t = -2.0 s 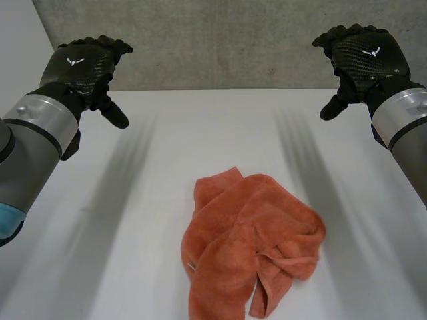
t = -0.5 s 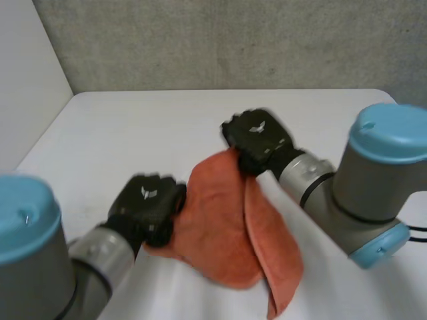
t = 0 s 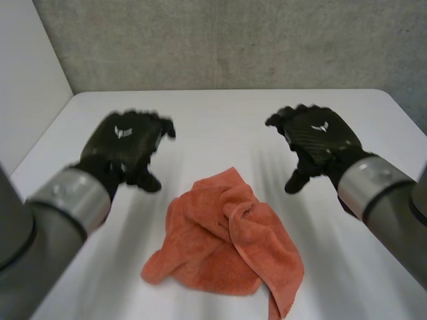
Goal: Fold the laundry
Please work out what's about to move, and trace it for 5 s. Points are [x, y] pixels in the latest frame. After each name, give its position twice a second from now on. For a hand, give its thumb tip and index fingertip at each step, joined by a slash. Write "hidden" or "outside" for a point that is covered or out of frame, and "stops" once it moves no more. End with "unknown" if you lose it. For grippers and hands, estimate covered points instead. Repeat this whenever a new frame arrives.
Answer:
orange towel: [227, 242] [227, 242] [220, 232] [216, 231] [199, 83] [180, 188] [181, 203] [176, 201] [169, 192] [164, 183] [199, 198]
left robot hand: [155, 188]/[172, 136] [195, 210]/[228, 172] [195, 193]/[215, 171] [197, 213]/[228, 172] [161, 51]/[168, 27] [155, 244]/[167, 219] [151, 216]/[171, 161] [136, 207]/[157, 171] [132, 155]/[140, 137] [121, 138]/[127, 122] [139, 192]/[147, 174]
right robot hand: [290, 190]/[268, 124] [290, 285]/[270, 217] [291, 203]/[282, 185] [300, 198]/[291, 179] [336, 12]/[326, 7] [294, 201]/[280, 167] [291, 216]/[276, 180] [286, 222]/[269, 182] [267, 214]/[251, 165] [240, 199]/[232, 173] [304, 176]/[283, 153]

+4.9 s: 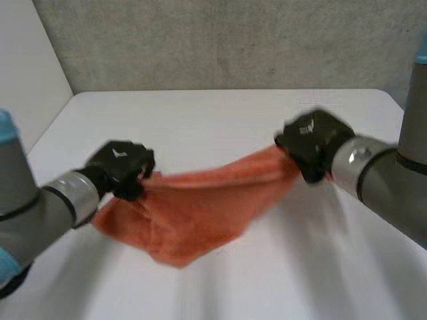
orange towel: [197, 205] [207, 168] [214, 142] [210, 157] [206, 172] [204, 181] [205, 183] [206, 183] [206, 181] [206, 176] [208, 185]
left robot hand: [139, 193]/[147, 176] [138, 189]/[146, 168] [137, 185]/[147, 162] [136, 186]/[152, 163] [135, 188]/[156, 164] [130, 186]/[153, 162] [130, 188]/[153, 166] [133, 191]/[154, 171] [122, 191]/[142, 172] [103, 190]/[123, 171] [77, 211]/[99, 187]
right robot hand: [307, 176]/[286, 152] [295, 177]/[275, 156] [286, 181]/[268, 161] [289, 192]/[272, 171] [292, 203]/[276, 182] [294, 212]/[278, 190] [294, 217]/[277, 195] [294, 220]/[276, 197] [298, 221]/[280, 199] [304, 222]/[286, 200] [321, 243]/[298, 219]

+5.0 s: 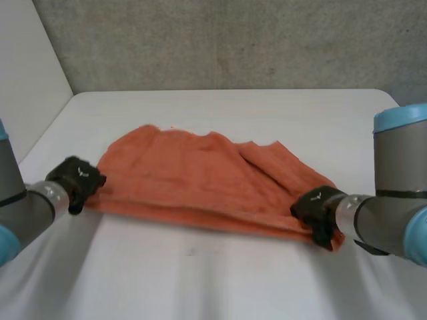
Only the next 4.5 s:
orange towel: [208, 185] [219, 146] [221, 93] [227, 163] [226, 159] [229, 188] [229, 188] [230, 186] [233, 186] [235, 186]
left robot hand: [77, 211]/[99, 187] [96, 127]/[107, 110] [91, 117]/[96, 96] [89, 172]/[96, 151] [82, 175]/[88, 155] [66, 211]/[76, 190] [92, 178]/[98, 160] [105, 181]/[114, 151] [112, 197]/[125, 153] [117, 207]/[131, 153]
right robot hand: [321, 243]/[298, 219] [319, 145]/[301, 125] [312, 140]/[293, 116] [322, 217]/[305, 184] [351, 201]/[342, 181] [401, 214]/[385, 197] [368, 178]/[355, 160] [370, 177]/[360, 159] [385, 187]/[377, 171] [395, 194]/[388, 178]

